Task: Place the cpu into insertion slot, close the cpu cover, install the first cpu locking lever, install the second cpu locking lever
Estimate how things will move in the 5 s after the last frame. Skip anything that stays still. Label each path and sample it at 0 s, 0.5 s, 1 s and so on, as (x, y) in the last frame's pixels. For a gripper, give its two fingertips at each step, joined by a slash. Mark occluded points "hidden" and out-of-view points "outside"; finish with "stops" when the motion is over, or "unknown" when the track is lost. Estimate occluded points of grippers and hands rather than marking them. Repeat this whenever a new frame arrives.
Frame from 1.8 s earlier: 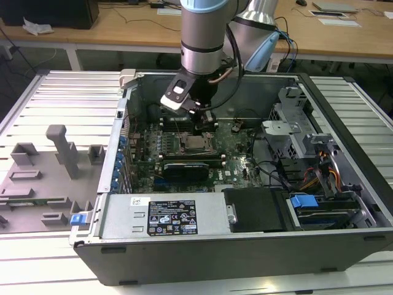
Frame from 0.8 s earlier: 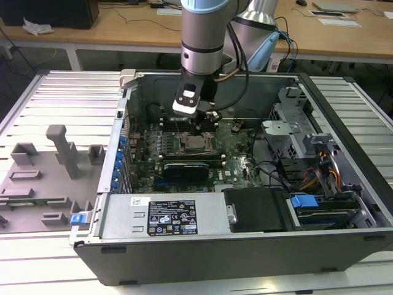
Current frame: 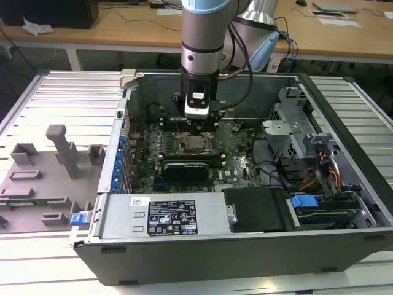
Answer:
gripper: (196, 134)/(195, 134) (195, 134)/(195, 134) (195, 134)/(195, 134) (195, 134)/(194, 134) (194, 134)/(194, 134) (194, 135)/(194, 135) (194, 137)/(193, 137) (190, 139)/(190, 139) (188, 141)/(188, 141) (186, 143)/(186, 143) (184, 145)/(184, 145)

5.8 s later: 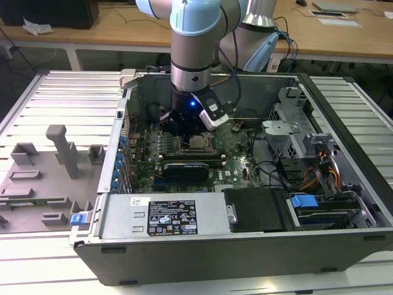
gripper: (186, 145)/(186, 145) (187, 145)/(187, 145) (187, 143)/(187, 144) (187, 140)/(187, 140) (187, 139)/(187, 139) (190, 139)/(190, 139) (197, 139)/(197, 139) (197, 134)/(197, 134) (198, 130)/(198, 130) stops

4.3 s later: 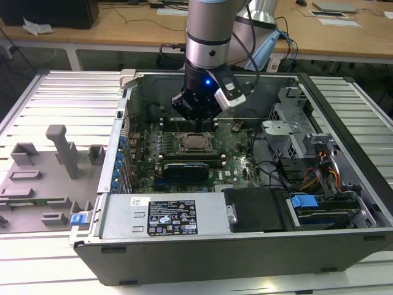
gripper: (198, 130)/(198, 130) (198, 130)/(198, 130) (198, 130)/(198, 130) (198, 130)/(198, 130) (194, 130)/(194, 130) (185, 130)/(184, 130) (175, 130)/(175, 130) (169, 129)/(169, 129) (168, 122)/(168, 122) (167, 116)/(167, 116) (168, 114)/(167, 114)

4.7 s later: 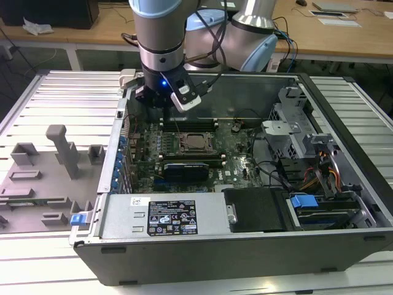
cpu locking lever: (177, 126) (182, 126) (186, 127) (191, 127) stops
gripper: (167, 115)/(167, 115) (169, 114)/(169, 114) (177, 114)/(176, 114) (188, 114)/(187, 114) (189, 114)/(189, 114) (191, 116)/(191, 116) (192, 117)/(192, 117) (194, 117)/(194, 117) (195, 119)/(195, 119) (196, 121)/(195, 121) (196, 123)/(196, 123)

